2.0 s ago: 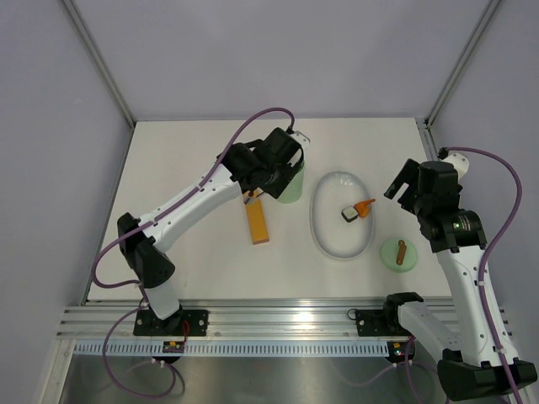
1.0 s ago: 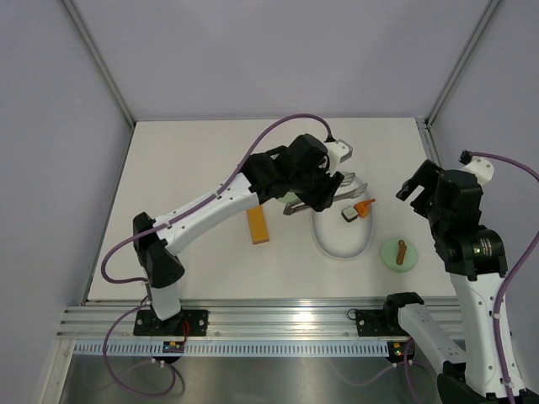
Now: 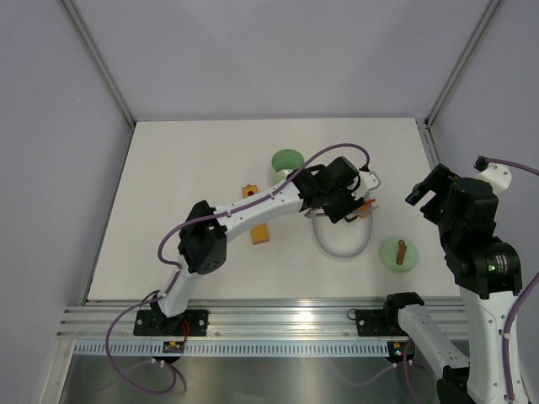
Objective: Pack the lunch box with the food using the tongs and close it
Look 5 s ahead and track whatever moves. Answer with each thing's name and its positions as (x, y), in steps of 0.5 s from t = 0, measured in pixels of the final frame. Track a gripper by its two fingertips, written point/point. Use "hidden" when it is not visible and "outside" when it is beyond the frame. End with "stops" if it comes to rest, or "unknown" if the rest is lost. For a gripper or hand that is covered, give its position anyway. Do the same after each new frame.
metal tongs: (341, 208) (344, 205) (342, 205) (340, 199) (338, 188) (315, 164) (277, 160) (269, 167) (269, 172) (270, 171) (239, 161)
orange toy chicken drumstick: (364, 208) (364, 208) (364, 208) (363, 199) (363, 184) (338, 150) (296, 146) (285, 154) (285, 162) hidden hidden
robot's left gripper: (336, 204)/(343, 217) (341, 200)/(348, 212) (341, 203)/(347, 214) (341, 204)/(344, 209) (340, 189)/(343, 194) (317, 158)/(322, 162) (265, 150)/(271, 153) (266, 163)/(272, 165) (267, 172)/(272, 174) (266, 170)/(277, 175) (255, 159)/(258, 160)
robot's right gripper: (417, 186)/(447, 204) (416, 186)/(446, 204) (416, 186)/(446, 204) (415, 186)/(446, 204) (414, 187)/(445, 204) (413, 186)/(443, 203) (409, 182)/(438, 199) stops

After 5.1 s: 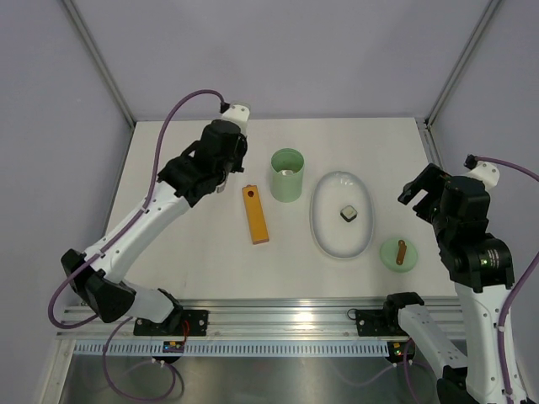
metal tongs: (229, 157) (200, 162) (204, 173) (209, 191) stops
green lid with brown strap: (398, 254) (398, 254) (398, 254) (398, 254) (398, 254) (398, 254) (398, 254) (398, 254) (400, 248) (401, 221) (349, 156)
robot's left gripper: (233, 151)/(237, 152) (198, 170)/(201, 169) (203, 186)/(210, 184) (194, 192)/(221, 187) (179, 162)/(209, 154) (191, 183)/(221, 178) (192, 188)/(222, 185) (192, 188)/(222, 185) (191, 188)/(222, 186) (199, 182)/(229, 180) (214, 175)/(242, 173)
robot's right gripper: (407, 185)/(436, 202) (401, 187)/(430, 203) (398, 192)/(427, 207) (383, 210)/(410, 224) (375, 218)/(399, 231) (395, 228)/(415, 251) (392, 238)/(409, 257) (395, 238)/(409, 251) (398, 240)/(403, 244) (408, 216)/(413, 220) (346, 131)/(351, 134)

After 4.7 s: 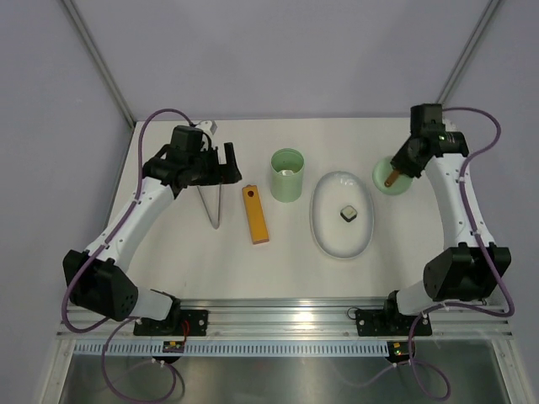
green lid with brown strap: (392, 176) (308, 138) (293, 150) (286, 158) (283, 161) stops
robot's left gripper: (213, 179)/(241, 177) (206, 175)/(234, 171) (199, 182)/(227, 176) (199, 182)/(227, 176) (199, 184)/(227, 178) (199, 188)/(226, 182) (199, 188)/(226, 182) (199, 190)/(226, 184) (228, 172)/(250, 161) (244, 163)/(260, 148) (229, 160)/(248, 146)
robot's right gripper: (396, 169)/(402, 173) (310, 129)/(315, 131) (295, 143)/(300, 144) (286, 151)/(291, 152) (282, 152)/(287, 153) (280, 150)/(286, 151) (280, 153)/(285, 153) (279, 153)/(285, 154) stops

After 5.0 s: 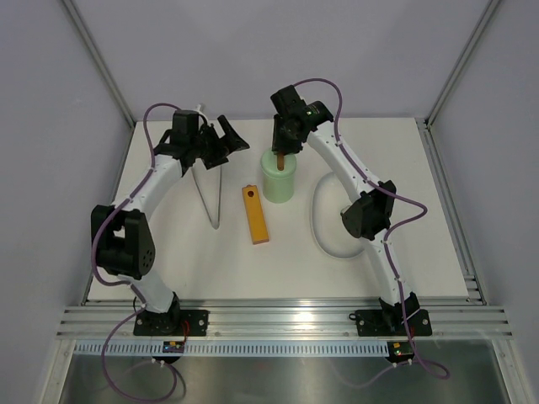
robot's left gripper: (228, 159)/(247, 146) (217, 164)/(239, 152) (206, 161)/(230, 150) (205, 167)/(230, 156) (205, 168)/(230, 157) (205, 173)/(230, 162) (205, 173)/(230, 163) stops
robot's right gripper: (275, 153)/(284, 154) (273, 148)/(287, 149) (270, 146)/(284, 147) (267, 153)/(282, 153) (268, 139)/(285, 139) (270, 154)/(286, 154) (270, 133)/(287, 133) (270, 156)/(286, 155) (268, 144)/(284, 143) (265, 162)/(281, 160) (265, 157)/(281, 155)

